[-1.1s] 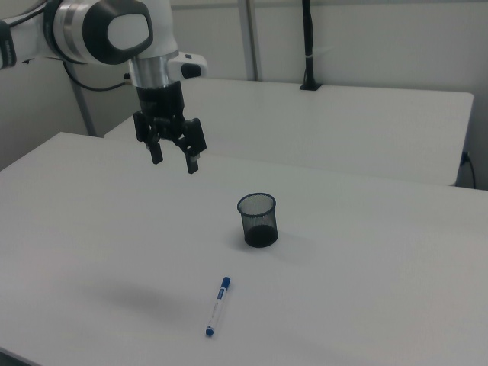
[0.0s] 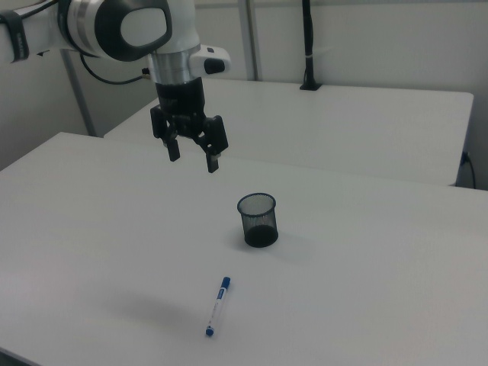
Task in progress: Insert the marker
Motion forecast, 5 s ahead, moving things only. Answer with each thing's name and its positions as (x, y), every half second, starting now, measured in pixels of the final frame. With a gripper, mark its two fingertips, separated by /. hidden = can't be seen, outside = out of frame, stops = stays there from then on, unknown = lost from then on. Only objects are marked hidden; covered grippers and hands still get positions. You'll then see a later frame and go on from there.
blue and white marker: (218, 307) (218, 307) (218, 307) (218, 307) (218, 307) (218, 307) (218, 307) (218, 281) (219, 242) (244, 198) (275, 162)
gripper: (213, 171)/(178, 161) (213, 171)/(177, 161) (236, 185)/(199, 176) (254, 213)/(216, 204) (252, 259)/(214, 252) (237, 283)/(206, 279) (234, 290)/(215, 288) (229, 287)/(222, 286) (230, 247)/(223, 246) (256, 163)/(249, 162) (291, 138)/(285, 136)

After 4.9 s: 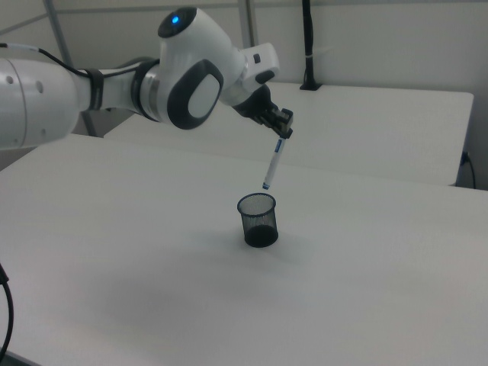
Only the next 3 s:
blue and white marker: (275, 159) (270, 182) (266, 193) (262, 203) (258, 213) stops
gripper: (289, 135)/(283, 134) (282, 163)/(276, 161) (272, 171)/(267, 168) (280, 174)/(267, 168) (272, 191)/(247, 178) (228, 189)/(200, 177) (214, 178)/(183, 167)

